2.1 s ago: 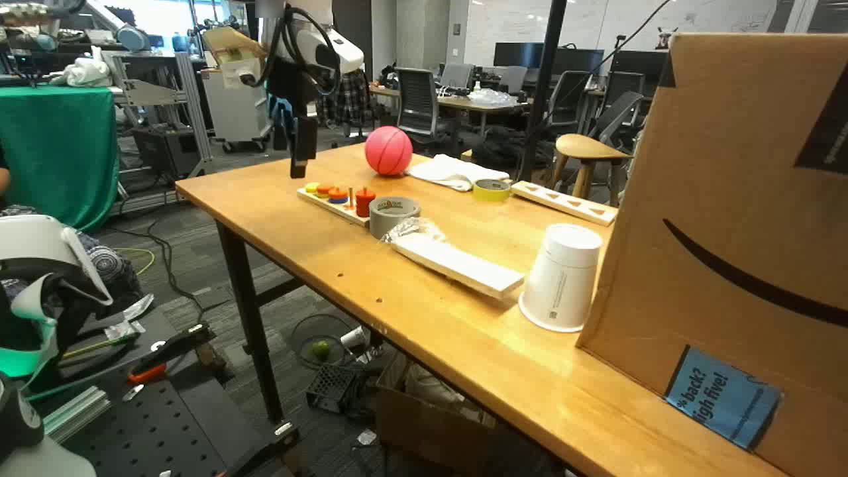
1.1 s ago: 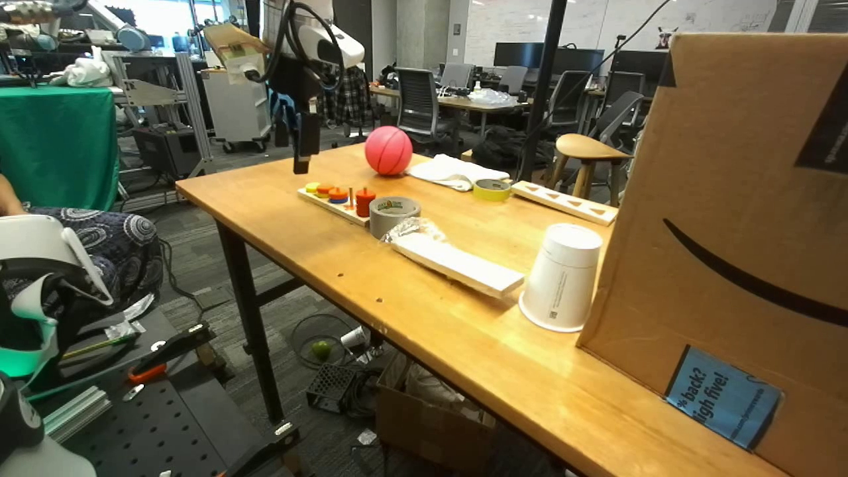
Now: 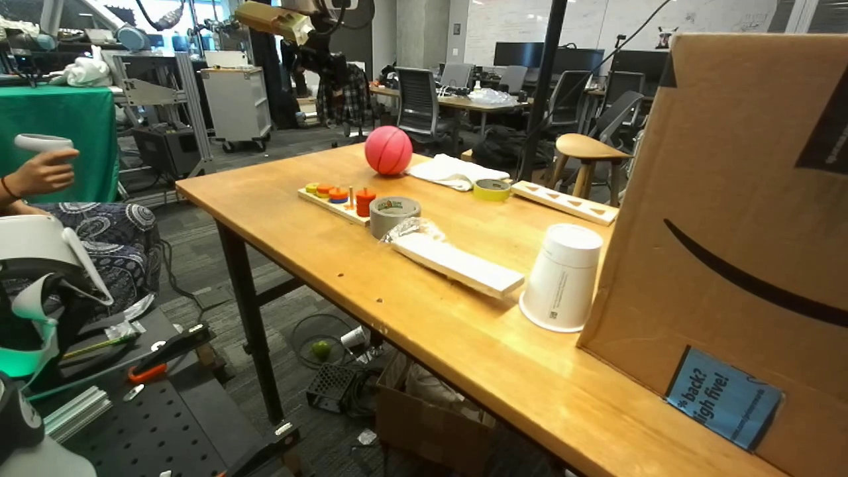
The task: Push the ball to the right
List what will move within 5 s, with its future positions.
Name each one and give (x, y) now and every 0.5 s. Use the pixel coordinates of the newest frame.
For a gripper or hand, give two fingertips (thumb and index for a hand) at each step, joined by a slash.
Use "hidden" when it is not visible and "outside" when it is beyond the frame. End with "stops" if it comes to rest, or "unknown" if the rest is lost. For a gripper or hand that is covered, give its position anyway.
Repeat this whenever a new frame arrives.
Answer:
pink mini basketball: (388, 151) (388, 151) (388, 151) (388, 151) (388, 151) (389, 151) (399, 156) (414, 162) (413, 166) (381, 160) (354, 155)
human hand: (50, 150)/(78, 152) (91, 161)/(114, 162) (99, 185)/(123, 185) (77, 204)/(103, 207) (46, 204)/(73, 211) (13, 202)/(36, 212) outside outside outside outside outside
gripper: (335, 106)/(304, 95) (327, 85)/(294, 76) (340, 95)/(308, 86) (355, 112)/(325, 102) (369, 125)/(341, 113) (383, 129)/(357, 115) (398, 133)/(373, 119) (456, 132)/(429, 124) (440, 108)/(410, 107) (390, 101)/(360, 101) (359, 102)/(328, 99)

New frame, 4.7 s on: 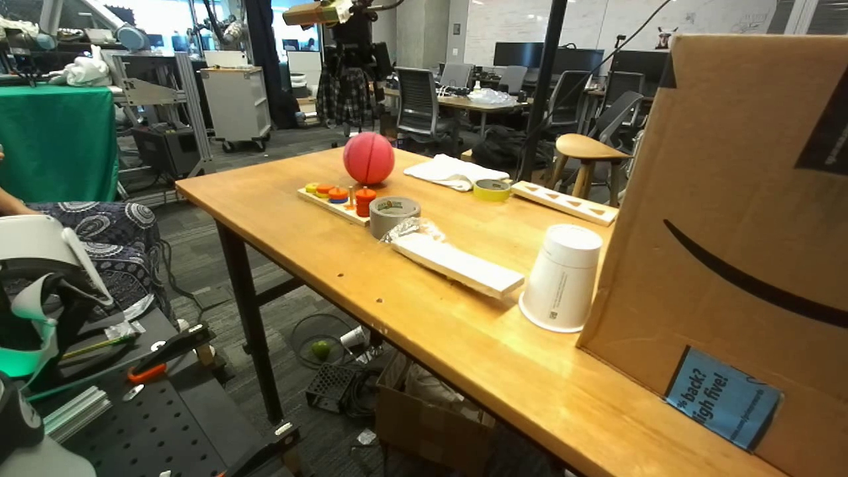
pink mini basketball: (368, 158) (346, 153) (363, 156) (388, 160) (403, 163) (399, 162) (428, 169) (464, 182) (511, 208) (559, 235) (572, 220)
human hand: outside (13, 159)/(40, 162) (24, 171)/(52, 173) (34, 187)/(63, 189) (34, 205)/(62, 212) outside outside outside outside outside outside
gripper: (380, 100)/(349, 100) (349, 105)/(317, 101) (328, 110)/(294, 105) (327, 112)/(292, 107) (345, 134)/(313, 126) (365, 152)/(334, 142) (435, 128)/(402, 128) (464, 88)/(428, 101) (412, 114)/(377, 123) (395, 127)/(361, 134) (391, 133)/(357, 139)

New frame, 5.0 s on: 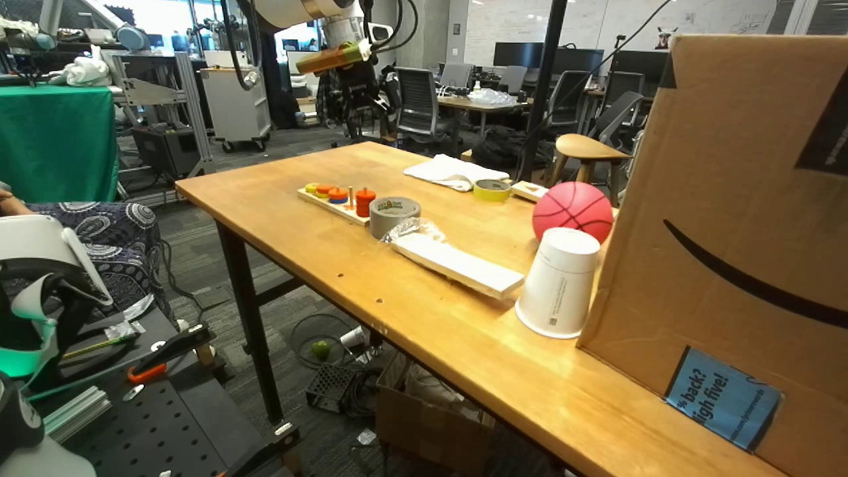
pink mini basketball: (572, 220) (570, 205) (559, 200) (545, 211) (553, 217) (573, 211) (585, 204) (573, 201) (563, 204) (557, 208) (551, 212)
gripper: (391, 133)/(357, 139) (404, 136)/(369, 142) (423, 142)/(390, 147) (446, 161)/(412, 163) (471, 169)/(435, 171) (466, 166)/(425, 166) (464, 164)/(422, 159) (473, 164)/(430, 162) (485, 152)/(443, 161) (507, 157)/(465, 174) (520, 180)/(475, 199)

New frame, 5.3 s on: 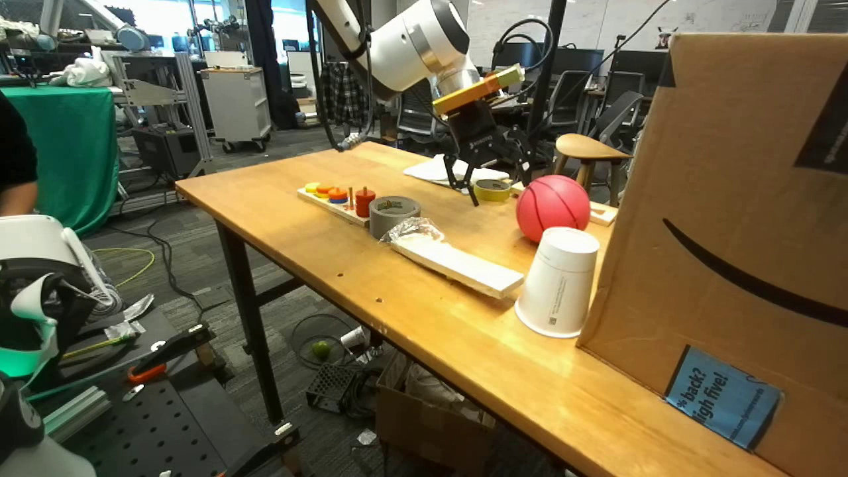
pink mini basketball: (553, 211) (559, 217) (574, 231) (579, 235) (578, 228) (569, 209) (556, 192) (550, 191) (550, 200) (551, 212) (567, 213)
gripper: (526, 186)/(480, 206) (535, 189)/(487, 210) (563, 212)/(509, 238) (572, 225)/(515, 252) (572, 201)/(516, 229) (546, 145)/(494, 173) (490, 148)/(446, 163) (476, 154)/(433, 164) (470, 172)/(428, 175) (480, 190)/(439, 190) (519, 220)/(473, 218)

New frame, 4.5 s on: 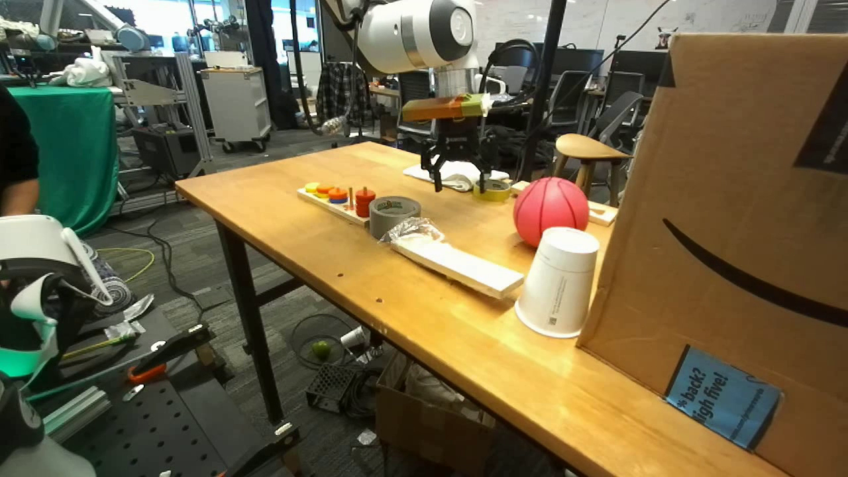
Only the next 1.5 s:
pink mini basketball: (551, 213) (568, 213) (585, 212) (596, 212)
gripper: (482, 192)/(441, 192) (523, 221)/(477, 220) (557, 205)/(506, 209) (547, 189)/(498, 197)

